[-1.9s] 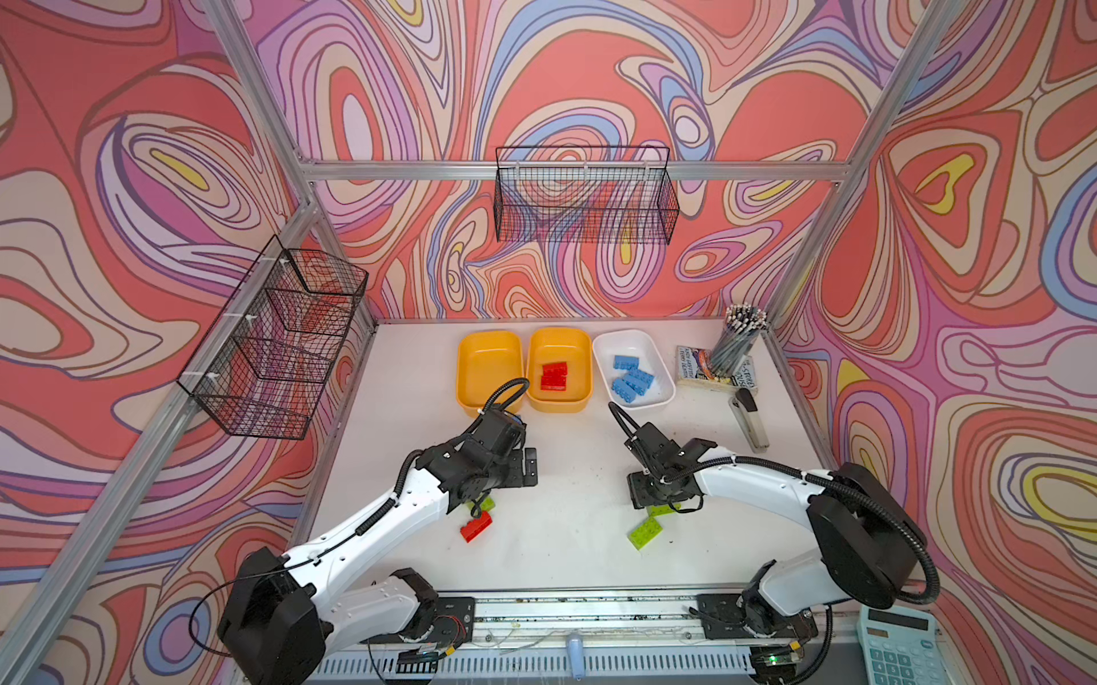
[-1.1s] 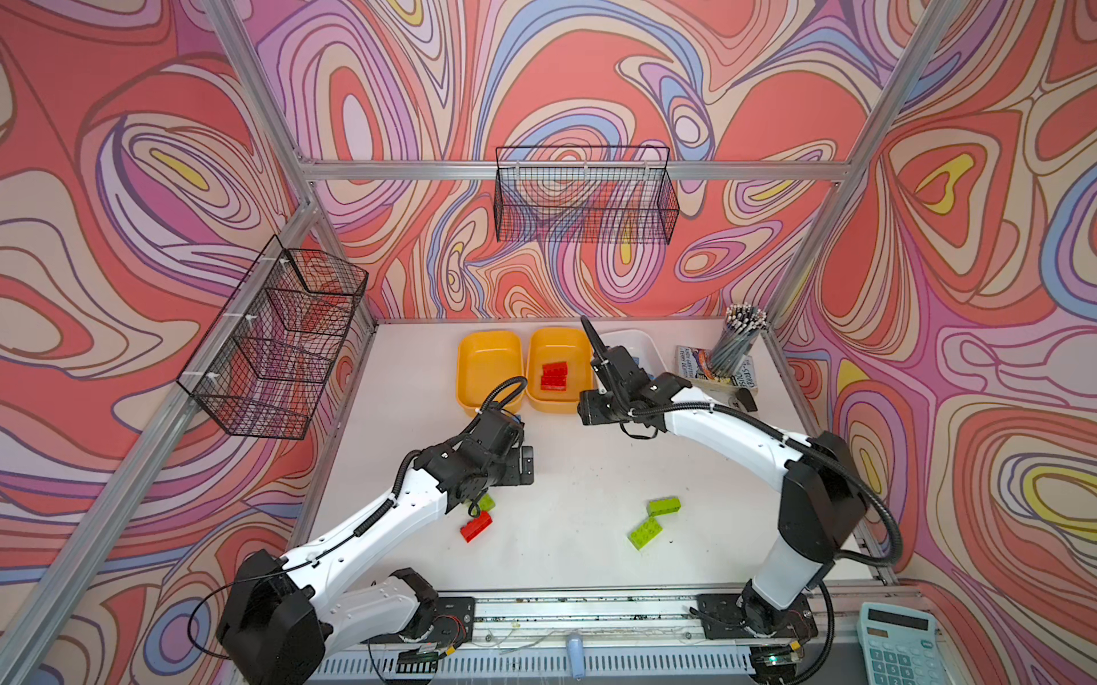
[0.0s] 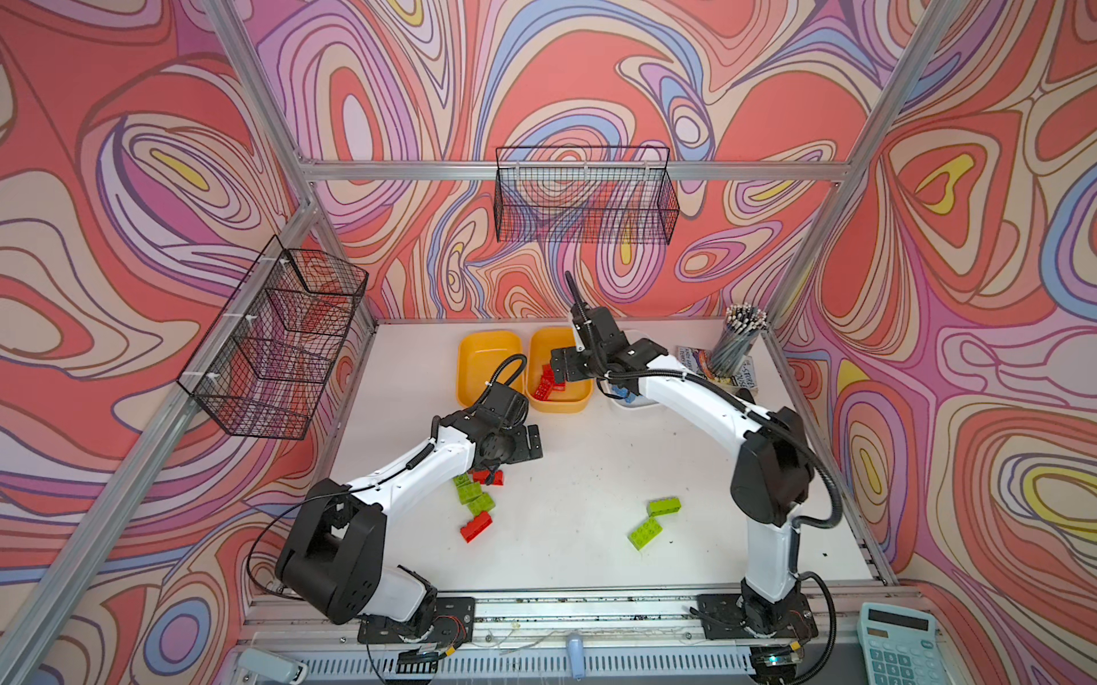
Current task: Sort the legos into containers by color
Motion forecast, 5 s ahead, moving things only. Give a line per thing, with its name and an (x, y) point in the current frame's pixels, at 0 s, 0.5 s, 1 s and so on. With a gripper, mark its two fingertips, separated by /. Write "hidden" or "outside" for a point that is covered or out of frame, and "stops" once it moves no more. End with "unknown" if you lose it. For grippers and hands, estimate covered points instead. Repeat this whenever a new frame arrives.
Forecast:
small blue lego brick: hidden hidden hidden hidden (521, 442) hidden hidden hidden hidden (622, 385) (622, 385)
left gripper: (535, 428)/(540, 456) (547, 420)/(550, 444) (540, 423)/(541, 444) (533, 426)/(532, 444) (526, 430)/(523, 444) (563, 405)/(561, 420) (610, 377)/(607, 391) (637, 371)/(632, 389) (643, 371)/(637, 393) (580, 404)/(578, 427) (515, 445)/(509, 459)
right gripper: (554, 354)/(557, 380) (581, 380)/(584, 408) (594, 382)/(598, 409) (606, 384)/(611, 411) (619, 385)/(624, 413) (641, 395)/(647, 424) (661, 403)/(667, 435) (667, 403)/(673, 435) (665, 399)/(670, 432) (644, 399)/(651, 429) (626, 399)/(634, 427)

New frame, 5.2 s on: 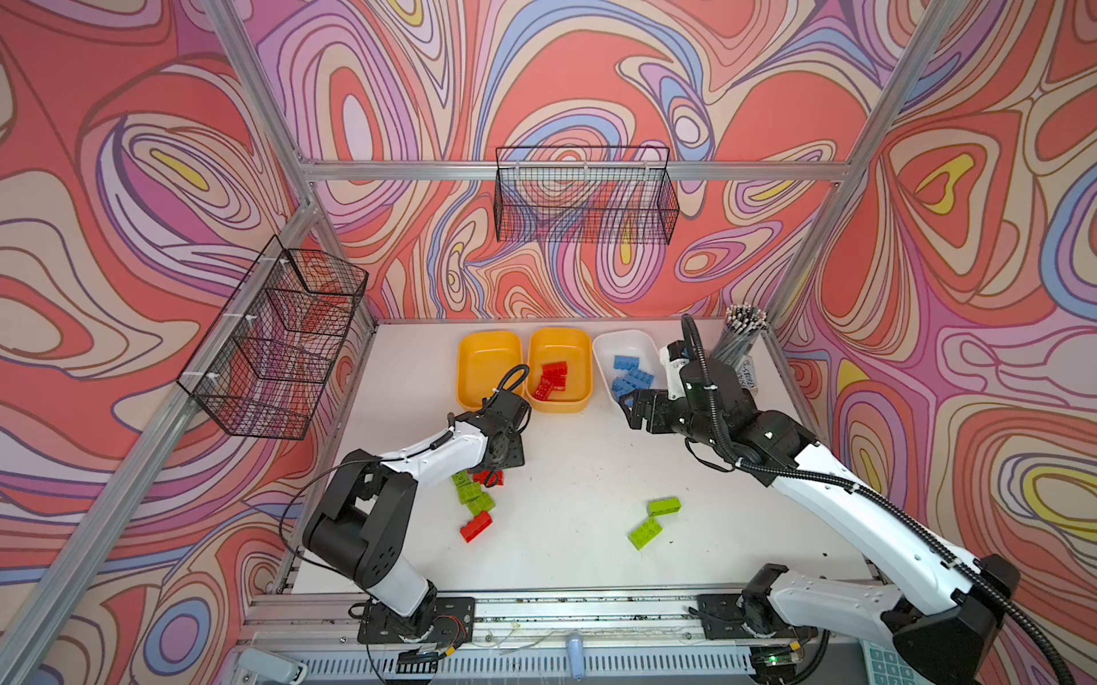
long blue lego brick: hidden hidden hidden hidden hidden (597, 457) (598, 455) (598, 447) (600, 441) (602, 435) (619, 400)
left gripper: (497, 457)/(487, 466) (528, 451)/(523, 462) (554, 449)/(553, 461) (581, 456)/(579, 469) (594, 454)/(593, 468) (599, 450)/(600, 462) (602, 449)/(601, 462) (602, 445)/(599, 458) (603, 444)/(600, 457) (598, 436)/(594, 456) (556, 428)/(556, 456)
right gripper: (622, 399)/(631, 426) (622, 398)/(631, 425) (624, 401)/(632, 428) (628, 418)/(637, 445) (623, 436)/(631, 459) (610, 443)/(619, 463) (601, 438)/(610, 454) (599, 433)/(606, 449) (599, 431)/(606, 446) (600, 425)/(607, 439) (617, 389)/(622, 402)

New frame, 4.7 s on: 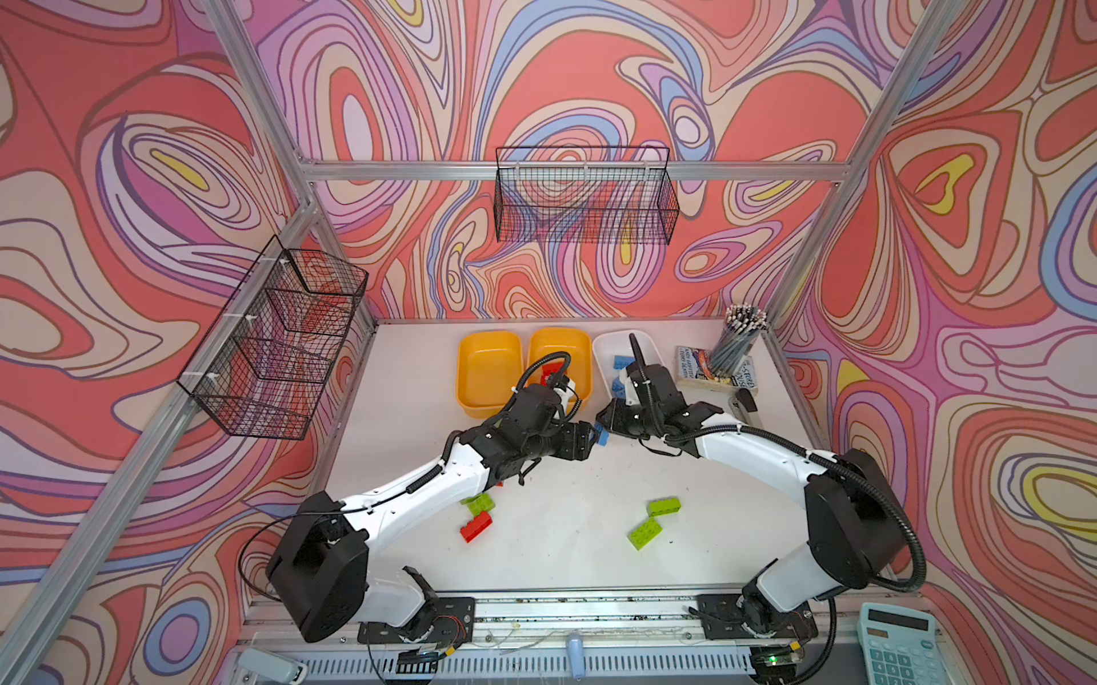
long blue lego brick: (603, 432) (633, 372) (624, 373) stops
red lego brick: hidden hidden hidden hidden (478, 462) (478, 462) hidden hidden (573, 373) stops
left gripper: (590, 428)/(586, 456) (526, 428)/(530, 457) (513, 425)/(518, 454) (500, 438)/(497, 459) (487, 457)/(474, 463) (497, 442)/(484, 448) (527, 398)/(517, 408) (559, 370)/(545, 379) (561, 372)/(548, 386) (521, 426)/(520, 448) (511, 456)/(509, 478)
right gripper: (600, 420)/(607, 432) (633, 363)/(636, 377) (627, 349)/(624, 368) (637, 352)/(633, 373) (648, 362)/(643, 384) (651, 368)/(649, 391) (654, 377)/(659, 401) (656, 387)/(663, 411) (656, 391)/(665, 415) stops

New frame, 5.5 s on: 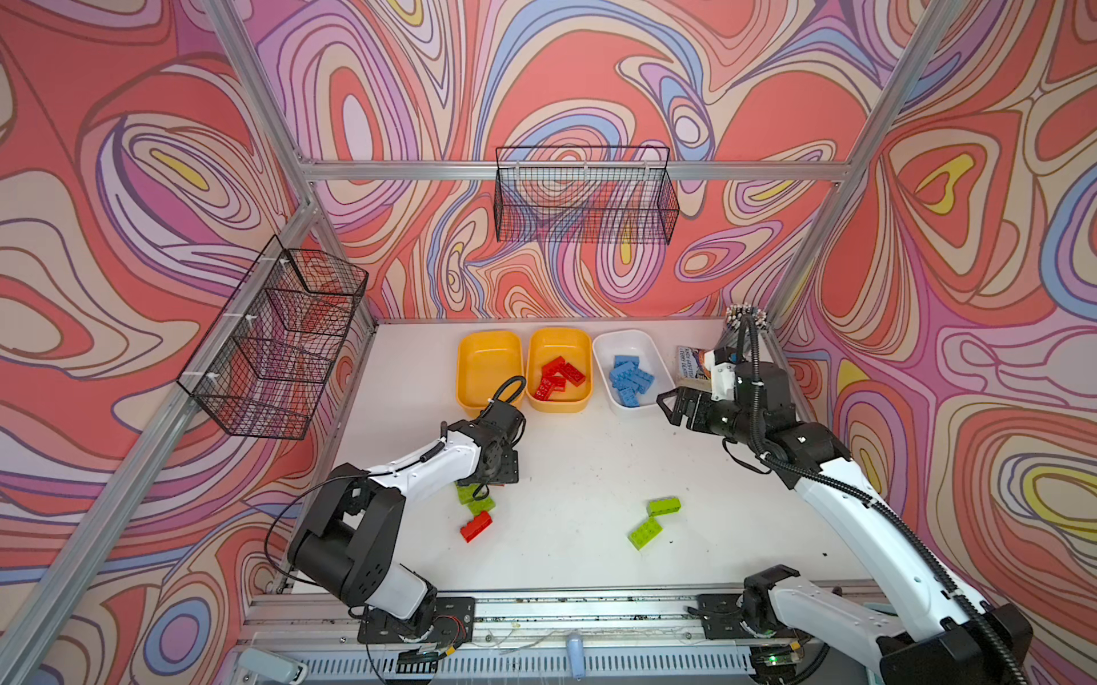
left gripper: (507, 468)/(504, 483) (506, 473)/(502, 485) (516, 461)/(513, 473) (557, 389)/(554, 402) (583, 350)/(579, 368) (566, 361)/(562, 384) (501, 458)/(489, 481) (497, 503)/(479, 523) (495, 518)/(480, 534) (486, 523)/(477, 538) (495, 513)/(486, 526)

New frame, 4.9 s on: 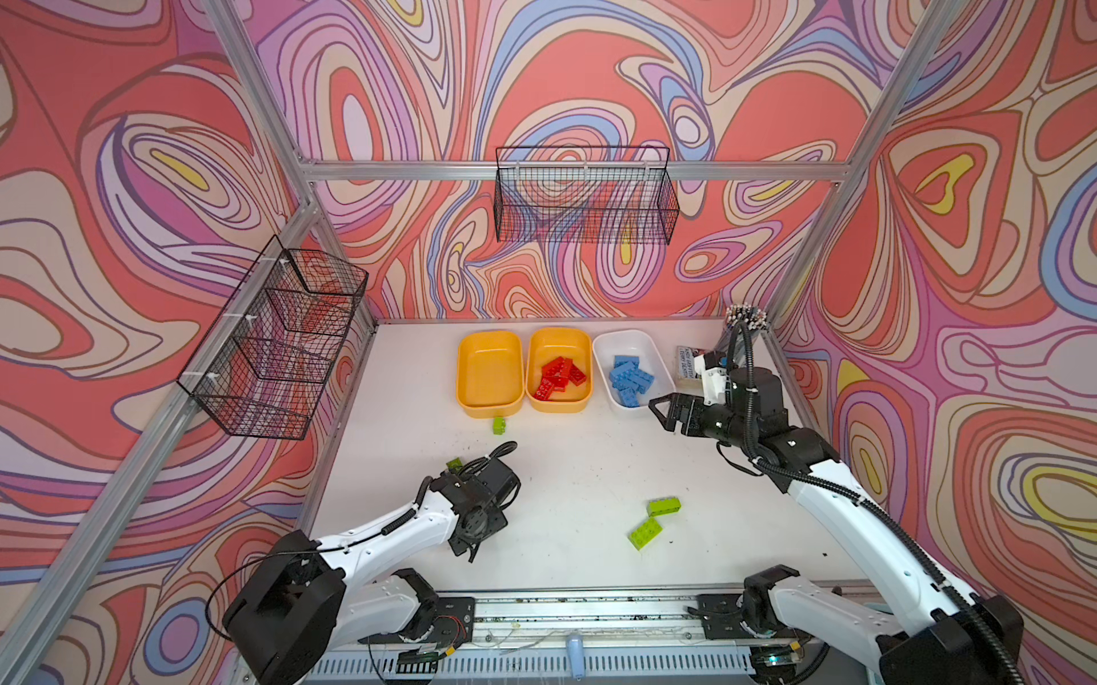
small green lego brick: (499, 425) hidden (499, 425) (499, 425) (499, 425) hidden hidden hidden hidden hidden (487, 387)
left gripper: (485, 524)/(477, 538) (521, 481)/(511, 493) (571, 378)/(562, 392) (576, 367)/(566, 386) (546, 401)/(540, 420) (526, 426)/(518, 444) (518, 426)/(508, 439) (511, 426)/(498, 434) (510, 423)/(498, 430) (515, 399)/(503, 406) (512, 372)/(493, 380)

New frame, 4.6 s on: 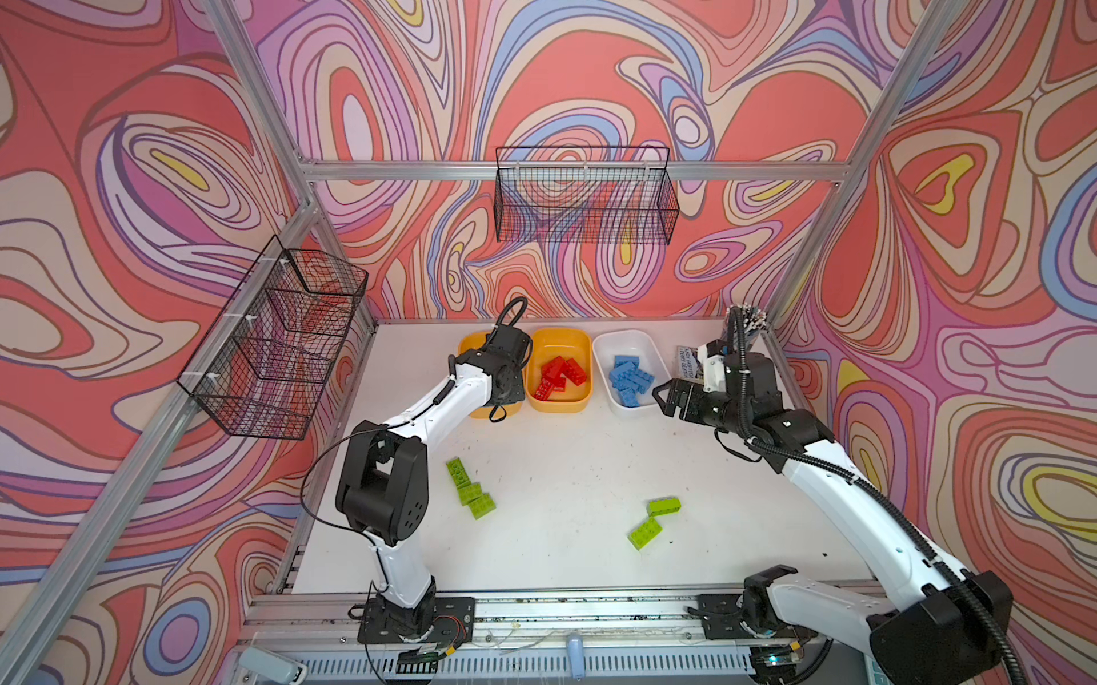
small green lego brick: hidden (487, 387) (487, 387) (487, 387) (487, 387) (487, 387) (487, 387) hidden hidden hidden (485, 363)
long green lego brick: (458, 471) (458, 471) (458, 471) hidden hidden (477, 414) (483, 389) hidden (488, 356) stops
left gripper: (516, 392)/(504, 399) (511, 365)/(488, 373) (492, 418)/(468, 429) (477, 457)/(452, 471) (478, 447)/(456, 459) (483, 419)/(468, 428) (497, 371)/(480, 380) (498, 386)/(474, 398) (493, 425)/(466, 439) (490, 455)/(462, 470) (487, 483)/(460, 498)
right gripper: (653, 390)/(665, 414) (651, 385)/(665, 409) (650, 385)/(663, 409) (655, 386)/(670, 412) (656, 386)/(670, 413) (651, 386)/(665, 412) (608, 400)/(621, 422) (585, 409)/(598, 432) (580, 416)/(594, 442) (582, 422)/(596, 448) (586, 427)/(599, 453)

